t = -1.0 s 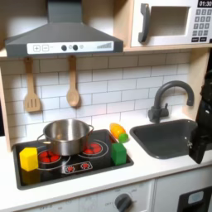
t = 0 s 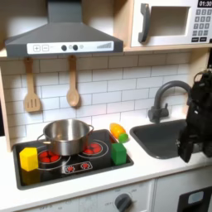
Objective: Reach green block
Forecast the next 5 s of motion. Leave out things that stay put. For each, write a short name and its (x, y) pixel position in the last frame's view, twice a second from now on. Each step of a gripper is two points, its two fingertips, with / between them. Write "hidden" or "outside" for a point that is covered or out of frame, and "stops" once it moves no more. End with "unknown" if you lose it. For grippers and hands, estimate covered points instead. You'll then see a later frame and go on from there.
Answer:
gripper: (186, 160)/(205, 155) (164, 153)/(183, 149) (149, 148)/(168, 144) (135, 143)/(154, 139) (125, 140)/(144, 137) (116, 138)/(133, 135) (111, 142)/(129, 139) (109, 146)/(126, 143) (108, 152)/(126, 149) (107, 157)/(124, 154) (107, 161)/(124, 158)

